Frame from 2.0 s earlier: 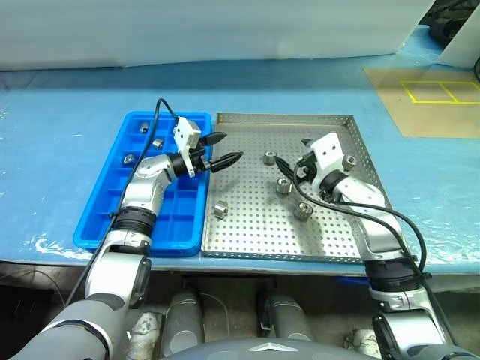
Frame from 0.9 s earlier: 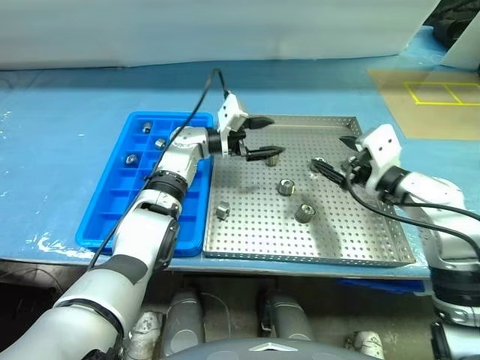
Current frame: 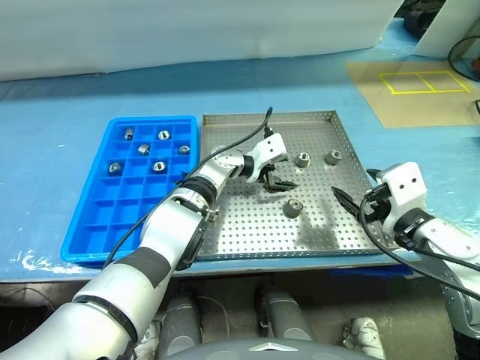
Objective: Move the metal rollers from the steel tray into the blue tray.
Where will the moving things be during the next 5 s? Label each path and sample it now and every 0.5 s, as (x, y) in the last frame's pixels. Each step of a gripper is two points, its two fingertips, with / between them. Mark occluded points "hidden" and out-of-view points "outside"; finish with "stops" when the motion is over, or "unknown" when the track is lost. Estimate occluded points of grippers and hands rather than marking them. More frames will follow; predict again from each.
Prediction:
metal roller: (273, 184) (273, 184) (273, 183) (272, 182) (265, 175) (237, 159) (174, 149) (144, 160) (160, 160) (163, 161) (164, 162)
metal roller: (293, 209) (292, 209) (292, 209) (294, 209) (293, 209) (295, 210) (307, 215) (316, 219) stops
metal roller: (211, 214) (211, 214) (211, 214) (211, 214) (211, 214) (214, 213) (223, 212) (232, 210) stops
metal roller: (302, 160) (302, 160) (302, 160) (302, 160) (301, 160) (305, 161) (310, 162) hidden hidden hidden (329, 167)
left gripper: (289, 160)/(299, 185) (276, 174)/(283, 198) (276, 175)/(281, 192) (275, 175)/(281, 191) (270, 169)/(275, 184) (243, 152)/(247, 169) (179, 142)/(185, 159) (147, 153)/(157, 168) (163, 154)/(171, 167) (167, 153)/(177, 168) (169, 151)/(182, 170)
right gripper: (366, 170)/(331, 187) (371, 166)/(335, 183) (369, 164)/(334, 180) (370, 162)/(333, 178) (358, 159)/(323, 176) (336, 149)/(304, 167) (281, 136)/(258, 160) (237, 135)/(220, 163) (241, 138)/(224, 165) (245, 138)/(226, 164) (247, 139)/(229, 165)

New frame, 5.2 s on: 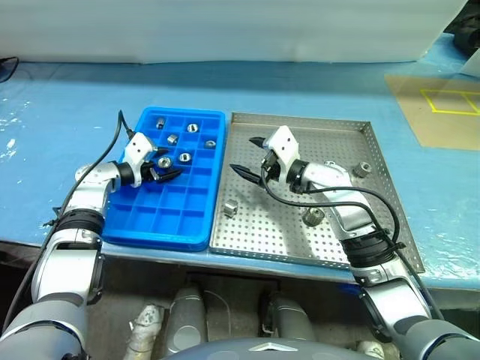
metal roller: (164, 163) (158, 159) (152, 154) (146, 163) (146, 170) (151, 172) (155, 177) hidden hidden (128, 191) (113, 202)
metal roller: (313, 217) (311, 216) (311, 215) (311, 216) (312, 216) (311, 216) (311, 215) (312, 215) (302, 211) (288, 207) (275, 203)
metal roller: hidden hidden hidden hidden hidden hidden hidden (279, 159) (268, 158) (251, 157) (236, 157)
metal roller: (230, 209) (228, 208) (227, 208) (228, 208) (229, 208) (228, 208) (228, 208) (228, 208) (220, 211) hidden hidden
metal roller: (329, 167) (326, 166) (325, 166) (326, 166) (327, 166) (327, 166) (325, 165) hidden (314, 163) (295, 158) (279, 155)
left gripper: (169, 151)/(184, 171) (168, 150)/(177, 163) (163, 146)/(170, 157) (157, 155)/(165, 166) (156, 162)/(165, 173) (162, 159)/(172, 173) (183, 150)/(194, 169) (228, 141)/(234, 165) (284, 162)/(284, 189) (302, 195)/(302, 221) (299, 193)/(301, 219)
right gripper: (248, 139)/(229, 165) (250, 139)/(230, 165) (251, 139)/(230, 165) (248, 141)/(229, 166) (248, 141)/(228, 166) (248, 141)/(228, 166) (257, 141)/(238, 166) (284, 143)/(263, 167) (334, 154)/(304, 174) (377, 178)/(340, 194) (370, 194)/(333, 210)

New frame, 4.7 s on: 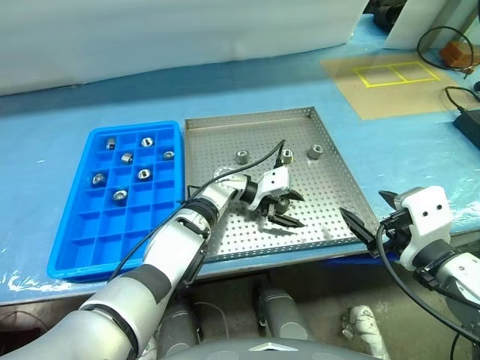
metal roller: (120, 196) (108, 205) (109, 206) (109, 206) hidden hidden (173, 171) (170, 172) (167, 172) stops
metal roller: (281, 205) (271, 202) (262, 203) (264, 181) (233, 158) (194, 158) (152, 185) (147, 211) (146, 212) (148, 219) (147, 223)
metal roller: (242, 157) (232, 157) (233, 157) (233, 157) (238, 157) (248, 157) hidden hidden hidden hidden hidden
metal roller: hidden hidden hidden hidden (201, 218) (215, 215) (233, 211) (239, 209) (237, 209) stops
metal roller: (286, 156) (275, 154) (275, 154) (276, 154) (282, 155) (293, 157) hidden hidden hidden hidden hidden
left gripper: (305, 200)/(305, 226) (295, 189)/(299, 214) (284, 194)/(287, 217) (287, 176)/(291, 191) (257, 151)/(260, 166) (217, 147)/(221, 163) (176, 169)/(184, 183) (169, 195)/(178, 207) (168, 195)/(176, 208) (152, 161)/(167, 180) (159, 134)/(175, 155)
right gripper: (378, 192)/(340, 208) (365, 195)/(328, 211) (361, 193)/(325, 209) (354, 187)/(319, 204) (317, 157)/(289, 181) (272, 144)/(253, 173) (235, 147)/(224, 179) (227, 148)/(220, 182) (231, 149)/(224, 182) (233, 150)/(224, 182) (245, 150)/(232, 180)

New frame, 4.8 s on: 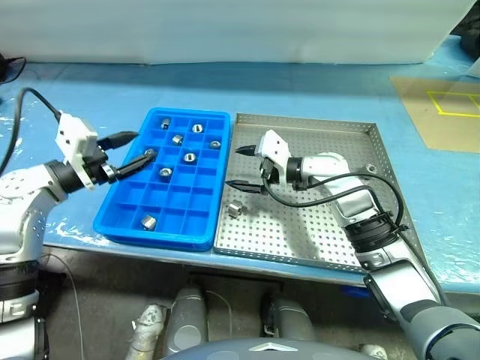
metal roller: (166, 173) hidden hidden hidden (151, 179) (149, 180) (140, 186) (139, 187) (137, 187) stops
metal roller: (149, 223) (146, 224) (143, 225) hidden (136, 231) hidden (128, 240) (127, 241) (125, 242) stops
metal roller: hidden hidden (276, 159) (268, 158) (272, 158) (271, 159) (262, 157) (262, 157) (261, 157) (260, 157) (264, 143)
metal roller: (235, 209) (232, 209) (227, 209) (220, 211) (224, 209) (223, 211) (216, 214) stops
left gripper: (139, 133)/(156, 154) (190, 135)/(203, 157) (240, 136)/(249, 159) (249, 138)/(255, 163) (226, 144)/(232, 168) (265, 132)/(279, 150) (263, 142)/(278, 156) (256, 148)/(270, 160) (254, 152)/(269, 164) (253, 153)/(268, 163) (261, 138)/(274, 148)
right gripper: (235, 151)/(224, 182) (259, 149)/(243, 177) (283, 148)/(262, 173) (288, 151)/(266, 175) (282, 154)/(262, 179) (307, 156)/(282, 178) (326, 164)/(297, 184) (329, 166)/(299, 184) (329, 166)/(299, 185) (328, 168)/(299, 186) (322, 161)/(292, 181)

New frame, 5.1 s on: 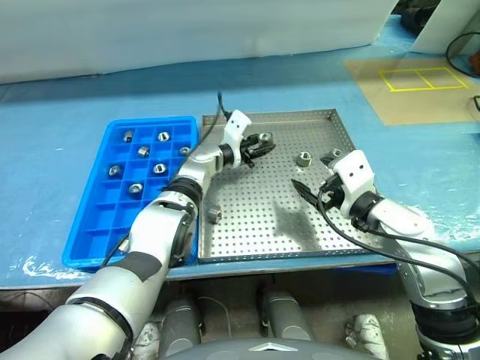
metal roller: (135, 189) (152, 181) (168, 173) (176, 169) (172, 171) (171, 171) (171, 171) (171, 170) hidden hidden hidden
metal roller: (124, 245) (138, 234) (152, 224) (158, 218) (154, 220) (153, 220) (152, 218) (150, 218) (144, 220) (138, 223) (138, 223)
metal roller: (265, 139) (204, 153) (143, 166) (116, 172) (129, 177) (132, 185) (138, 188) (139, 189) hidden hidden hidden
metal roller: (215, 215) (226, 214) (238, 212) (243, 210) (239, 209) (239, 209) (240, 209) (238, 210) (233, 208) (228, 207) (230, 205)
metal roller: (304, 159) (322, 165) (340, 172) hidden hidden hidden hidden hidden hidden (323, 166) (324, 166)
left gripper: (263, 134)/(276, 145) (201, 148)/(218, 157) (139, 161)/(159, 170) (112, 168)/(134, 175) (124, 173)/(143, 182) (126, 175)/(144, 186) (141, 151)/(157, 163) (165, 126)/(179, 142) (177, 152)/(187, 170) (190, 178)/(196, 197) (188, 180)/(194, 199)
right gripper: (320, 159)/(291, 179) (279, 153)/(258, 177) (238, 146)/(225, 175) (211, 145)/(204, 177) (217, 146)/(209, 177) (219, 145)/(211, 176) (228, 143)/(218, 174) (244, 142)/(231, 170) (240, 162)/(228, 190) (236, 182)/(226, 210) (236, 189)/(225, 214)

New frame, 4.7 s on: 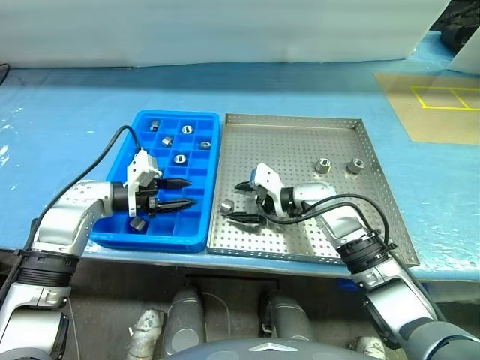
metal roller: (227, 206) (232, 204) (238, 201) (214, 170) (172, 183) (166, 197) (164, 199) stops
metal roller: (323, 166) (324, 166) (325, 166) hidden (332, 169) (331, 169) (325, 166) (319, 164) (323, 167) (317, 170) (291, 165)
left gripper: (192, 183)/(197, 202) (186, 178)/(192, 197) (180, 174)/(186, 192) (142, 155)/(152, 171) (128, 160)/(140, 177) (137, 161)/(149, 178) (165, 158)/(175, 174) (193, 155)/(201, 171) (193, 156)/(200, 172) (192, 156)/(200, 173) (184, 156)/(192, 174)
right gripper: (234, 187)/(223, 215) (237, 190)/(227, 213) (239, 193)/(232, 211) (217, 163)/(210, 179) (173, 172)/(168, 191) (190, 172)/(184, 192) (258, 153)/(244, 167) (327, 133)/(305, 141) (329, 153)/(308, 162) (321, 160)/(306, 169) (293, 159)/(280, 169)

